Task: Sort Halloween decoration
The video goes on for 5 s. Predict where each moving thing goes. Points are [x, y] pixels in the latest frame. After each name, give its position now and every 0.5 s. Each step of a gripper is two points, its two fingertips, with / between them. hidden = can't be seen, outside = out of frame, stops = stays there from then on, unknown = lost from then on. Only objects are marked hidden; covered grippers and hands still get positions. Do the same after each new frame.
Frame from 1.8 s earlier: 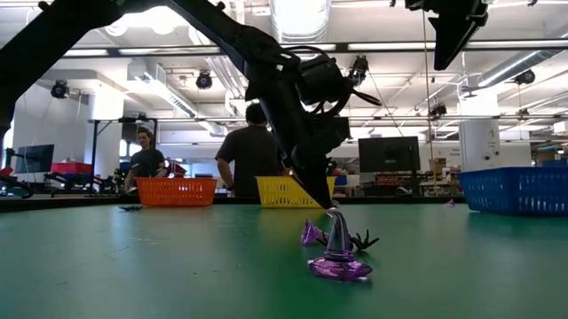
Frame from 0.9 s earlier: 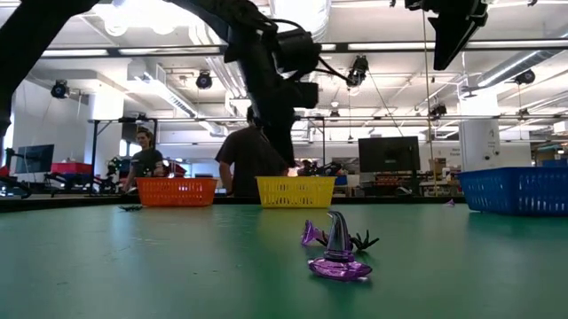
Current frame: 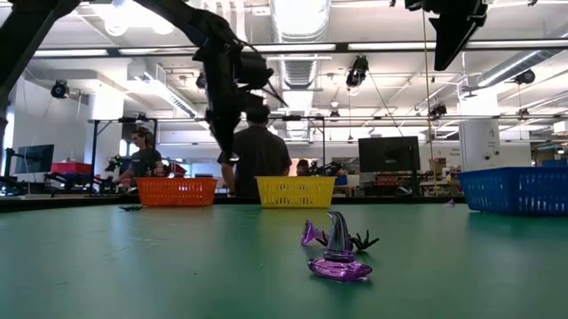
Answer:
small shiny witch hat: [233, 158] [201, 167] [186, 179] hidden hidden hidden hidden hidden hidden hidden hidden
robot's left gripper: [229, 155]/[229, 155] [197, 166]/[197, 166] [183, 181]/[183, 181] [191, 169]/[192, 169] [172, 137]/[174, 135] [165, 101]/[167, 99] [159, 82]/[160, 79] [153, 81]/[153, 78] [149, 63]/[149, 57] [142, 49]/[142, 42] [137, 42]/[136, 34]
robot's right gripper: [439, 70]/[442, 70] [439, 71]/[442, 70] [439, 71]/[442, 70] [419, 66]/[424, 68] [385, 59]/[393, 61] [375, 91]/[384, 93] [367, 106]/[375, 113] [368, 90]/[373, 105] [389, 78]/[388, 95] [325, 62]/[327, 81] [312, 110]/[312, 130]

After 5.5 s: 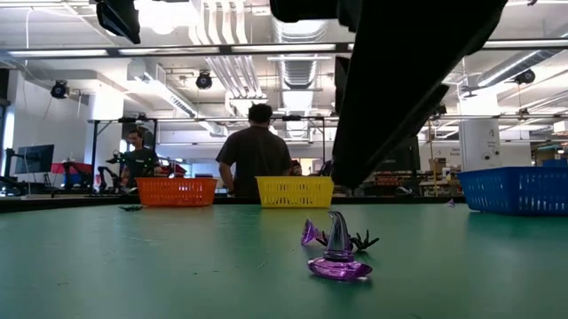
purple witch hat: [339, 252] [339, 252] [339, 253] [318, 211] [268, 174] [222, 142] [212, 123] [205, 130] [195, 150] [201, 163] hidden
robot's left gripper: [137, 42]/[136, 34] [137, 43]/[137, 35] [138, 43]/[137, 35] [130, 57]/[130, 49] [121, 72]/[121, 64] [137, 69]/[137, 63] [148, 72]/[147, 67] [167, 70]/[166, 66] stops
robot's right gripper: [360, 151]/[355, 173] [357, 199]/[353, 213] [352, 230]/[350, 236] [353, 223]/[353, 223] [272, 172]/[272, 172] [223, 140]/[224, 140] [214, 121]/[215, 121] [207, 129]/[207, 129] [190, 147]/[191, 147] [199, 158]/[199, 159] [202, 157]/[210, 162]

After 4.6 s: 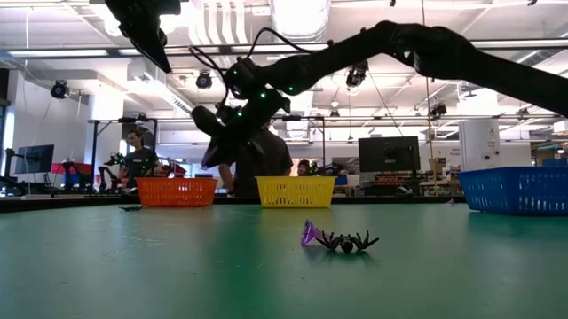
black toy spider: [130, 208] [130, 208] [130, 208] [130, 208] [130, 208] [130, 208] [130, 208] [129, 208] [129, 208] [134, 201] [175, 177]
robot's left gripper: [169, 71]/[167, 68] [169, 73]/[167, 70] [161, 93]/[158, 90] [143, 133]/[143, 130] [135, 157]/[137, 154] [115, 195]/[119, 195] [126, 206]/[130, 206] [122, 218]/[126, 219] [123, 217]/[123, 217] [133, 204]/[133, 204] [166, 180]/[166, 180]
robot's right gripper: [204, 163]/[206, 164] [206, 142]/[214, 146] [269, 74]/[276, 77] [300, 58]/[307, 61] [306, 61]/[313, 64] [318, 66]/[324, 68] stops

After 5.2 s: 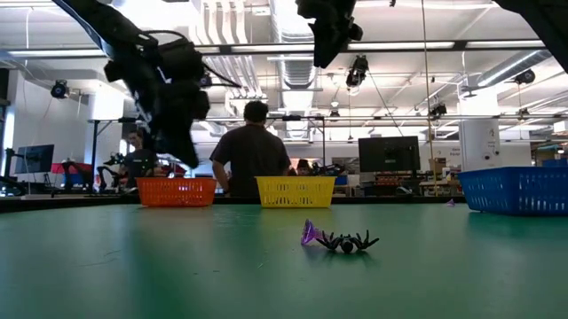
black toy spider: [194, 166] [236, 158] [260, 160] hidden hidden hidden hidden hidden hidden hidden hidden
robot's left gripper: [194, 167]/[194, 167] [230, 156]/[230, 156] [259, 161]/[259, 161] [266, 164]/[266, 164] [267, 161]/[267, 159] [225, 149]/[224, 145] [195, 130]/[194, 125] [164, 118]/[162, 113] [155, 101]/[154, 95] [152, 88]/[150, 83] [152, 88]/[149, 83]
robot's right gripper: [318, 66]/[323, 68] [318, 66]/[324, 68] [318, 66]/[325, 68] [318, 66]/[325, 69] [318, 66]/[325, 69] [323, 55]/[329, 60] [324, 28]/[329, 37] [345, 24]/[350, 35] outside/[377, 11] [335, 24]/[349, 47] [346, 108]/[389, 121]

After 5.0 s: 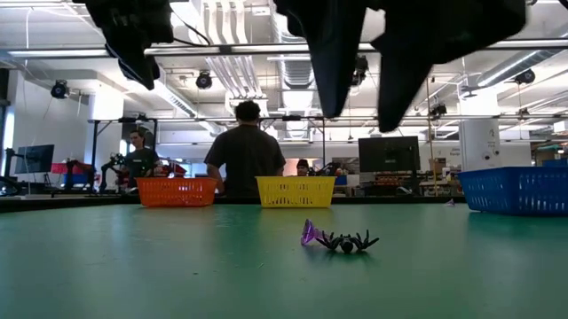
black toy spider: [347, 243] [347, 239] [348, 236] [338, 220] [305, 186] [228, 123] [251, 137] [287, 151] hidden hidden hidden
robot's left gripper: [152, 88]/[149, 83] [151, 88]/[149, 83] [151, 88]/[149, 83] [151, 88]/[149, 83] [151, 88]/[148, 82] [154, 87]/[152, 82] [155, 94]/[153, 90] [155, 94]/[153, 91] [155, 95]/[154, 90] [155, 95]/[155, 90] [144, 99]/[143, 96]
robot's right gripper: [346, 108]/[389, 121] [345, 193]/[395, 198] [343, 243]/[392, 242] [365, 244]/[382, 243] [320, 181]/[322, 181] [230, 130]/[231, 131] [264, 141]/[264, 141] [292, 154]/[292, 154] [304, 158]/[306, 158] [327, 156]/[331, 154] [349, 145]/[355, 142]

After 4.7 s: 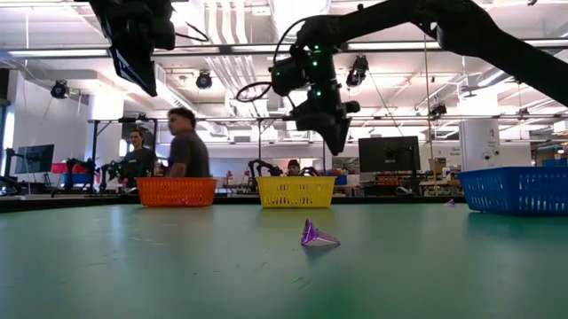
robot's left gripper: [155, 95]/[155, 90] [141, 104]/[140, 101] stops
robot's right gripper: [339, 154]/[343, 151] [362, 142]/[368, 140] [408, 151]/[412, 148] [426, 160]/[429, 158] [434, 163]/[435, 160] [439, 186]/[443, 182] [451, 196]/[457, 193] [452, 209]/[459, 207] [453, 209]/[459, 208] [455, 205]/[455, 205] [448, 188]/[450, 187]

